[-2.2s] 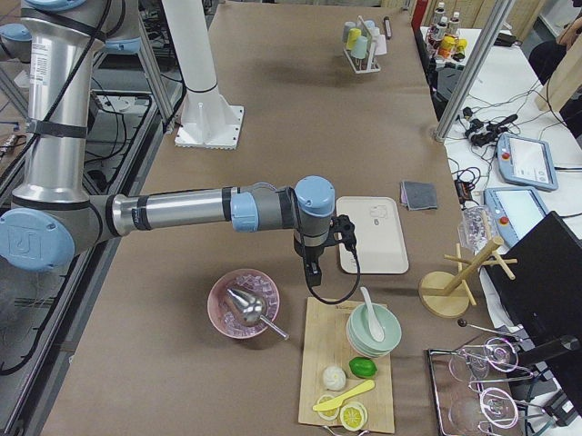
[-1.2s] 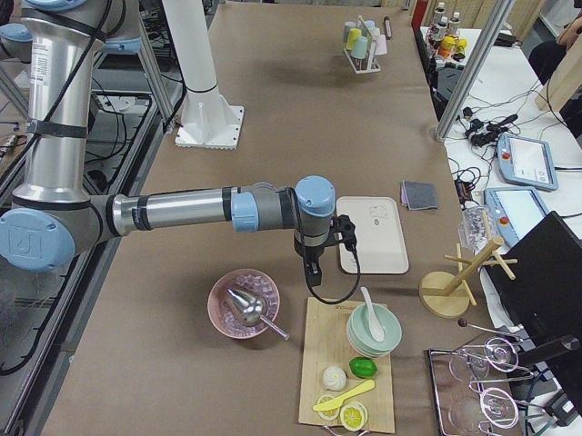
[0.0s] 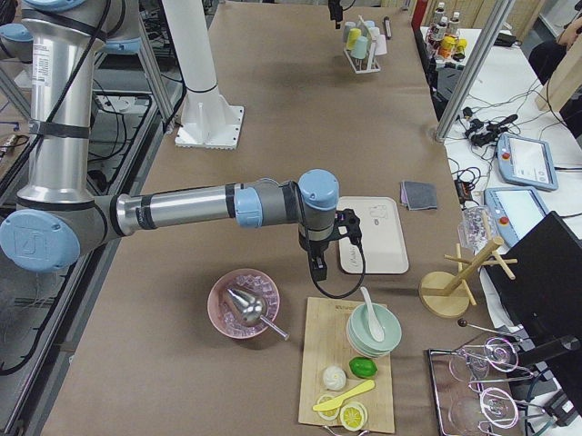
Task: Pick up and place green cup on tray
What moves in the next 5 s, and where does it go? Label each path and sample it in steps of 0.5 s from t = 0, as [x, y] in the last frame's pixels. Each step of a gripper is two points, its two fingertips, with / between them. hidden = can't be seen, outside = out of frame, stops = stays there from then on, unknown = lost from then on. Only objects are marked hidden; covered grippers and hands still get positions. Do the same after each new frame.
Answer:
robot's left gripper: [333, 22]/[338, 30] [326, 40]/[332, 50] [327, 40]/[333, 51] [326, 42]/[332, 54] [332, 49]/[338, 60] [338, 46]/[343, 56] [341, 55]/[345, 65] [344, 56]/[346, 67] [344, 46]/[343, 62] stops
robot's right gripper: [311, 248]/[318, 277] [340, 254]/[347, 283] [359, 254]/[365, 281] [357, 262]/[365, 286] [359, 262]/[366, 283] [358, 266]/[365, 286] [359, 268]/[365, 284] [360, 271]/[364, 282] [360, 272]/[364, 283] [361, 274]/[363, 281] [363, 275]/[364, 276]

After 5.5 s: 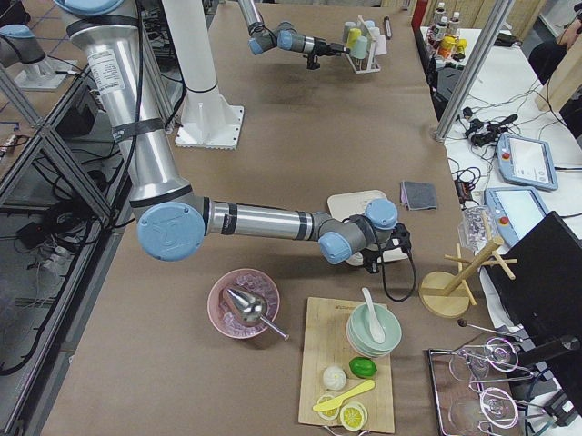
cream rectangular tray: [366, 227] [372, 211] [375, 174] [372, 147] [367, 123] [351, 119] [334, 118] [327, 121] [327, 125] [332, 127] [338, 128]
robot's left gripper: [350, 52]/[342, 55] [352, 55]/[345, 50] [354, 58]/[347, 51] [358, 56]/[352, 49] [362, 56]/[356, 49] [364, 57]/[357, 50] [365, 56]/[358, 50] [365, 56]/[358, 50] [365, 56]/[360, 51] [366, 55]/[360, 50] [367, 50]/[362, 45]
robot's right gripper: [367, 264]/[367, 266] [374, 245]/[375, 246] [378, 215]/[379, 216] [379, 186]/[379, 188] [361, 152]/[361, 154] [339, 136]/[339, 137] [322, 138]/[322, 140] [318, 143]/[318, 144] [317, 148]/[317, 149] [320, 150]/[320, 151] [334, 151]/[334, 152]

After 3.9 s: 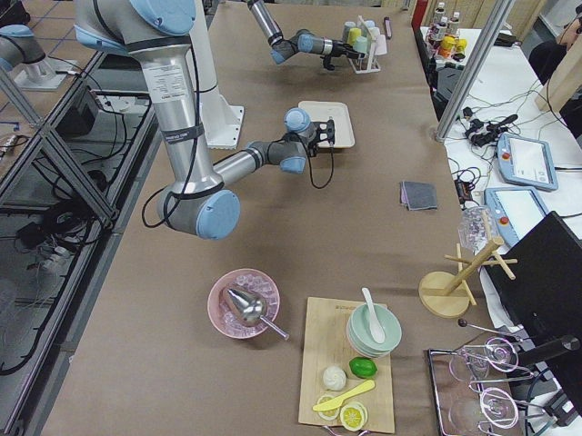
cream rectangular tray: [326, 124] [330, 127] [336, 128] [344, 129] stops
pale green cup: [359, 47] [360, 44] [361, 41] [362, 35] [361, 26] [361, 20] [360, 20] [357, 33] [353, 52] [349, 72] [346, 87]
robot's left gripper: [365, 56]/[359, 51] [365, 56]/[360, 50] [367, 51]/[362, 46] [367, 44]/[362, 39] [367, 36]/[362, 32] [368, 27]/[363, 25] [368, 24]/[362, 31] [367, 26]/[359, 41] [370, 36]/[361, 52] [362, 66]/[352, 81] [356, 86]/[346, 98]
robot's right gripper: [318, 147]/[318, 148] [318, 151]/[318, 152] [330, 150]/[330, 151] [338, 151]/[338, 152] [339, 150]/[339, 152] [338, 146]/[339, 156] [344, 139]/[344, 160] [343, 139]/[341, 162] [337, 164]/[342, 186] [330, 202]/[344, 221] [311, 235]/[323, 261]

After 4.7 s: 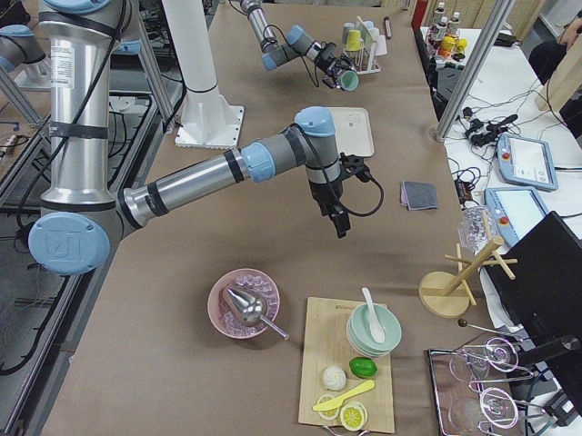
pale green cup: [347, 80] [346, 91] [344, 103] [342, 114] [342, 115] [343, 116] [348, 113] [352, 111] [357, 122] stops
robot's left gripper: [357, 77]/[347, 90] [357, 90]/[347, 102] [355, 105]/[346, 116] [350, 114]/[342, 124] [349, 116]/[341, 126] [351, 115]/[343, 125] [357, 110]/[350, 121] [360, 108]/[353, 120] [359, 108]/[353, 120] [359, 108]/[352, 121] [359, 103]/[352, 116]
robot's right gripper: [326, 217]/[342, 237] [306, 243]/[312, 274] [310, 258]/[313, 291] stops

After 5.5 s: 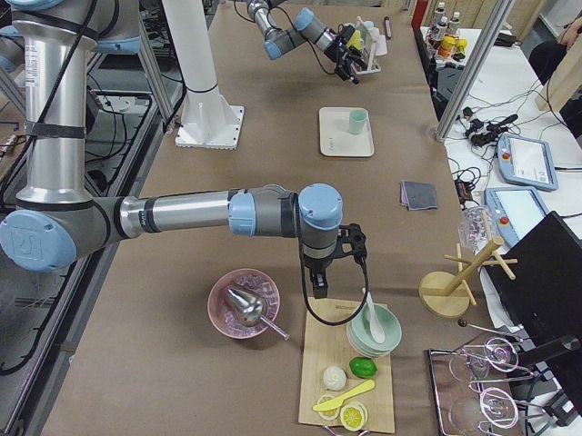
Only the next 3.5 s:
robot's left gripper: [367, 70]/[359, 84] [379, 35]/[372, 47] [383, 9]/[377, 20] outside outside outside outside outside
robot's right gripper: [312, 260]/[318, 292] [312, 261]/[318, 293] [309, 270]/[314, 302] [302, 287]/[305, 320] [296, 292]/[298, 325] [292, 295]/[292, 329] [296, 297]/[296, 331] [305, 300]/[307, 334]

